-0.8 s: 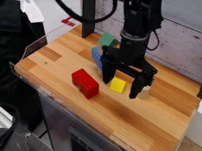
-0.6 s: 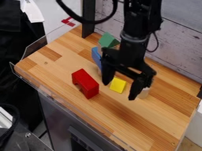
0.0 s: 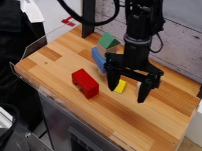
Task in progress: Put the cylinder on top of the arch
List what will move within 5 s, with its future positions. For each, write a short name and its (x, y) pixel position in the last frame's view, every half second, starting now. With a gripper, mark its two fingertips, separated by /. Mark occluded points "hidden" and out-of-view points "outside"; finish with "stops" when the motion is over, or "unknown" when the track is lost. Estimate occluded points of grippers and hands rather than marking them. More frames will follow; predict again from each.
beige wooden cylinder: (143, 89) (143, 89) (143, 89) (143, 89) (143, 89) (143, 89) (138, 87) (131, 85) (120, 82) (104, 79) (93, 76)
black robot gripper: (112, 90)/(140, 102) (119, 84)/(148, 94) (127, 84)/(157, 92) (130, 88)/(159, 96) (131, 90)/(158, 98) (131, 91)/(158, 99) (126, 90)/(150, 98) (119, 90)/(140, 97) (108, 88)/(127, 95) (92, 83)/(109, 91) (81, 81)/(98, 88)

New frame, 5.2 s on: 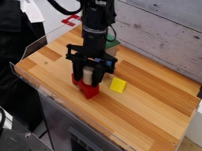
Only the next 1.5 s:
black robot gripper: (78, 80)/(94, 86) (75, 81)/(93, 86) (72, 78)/(94, 83) (70, 76)/(95, 81)

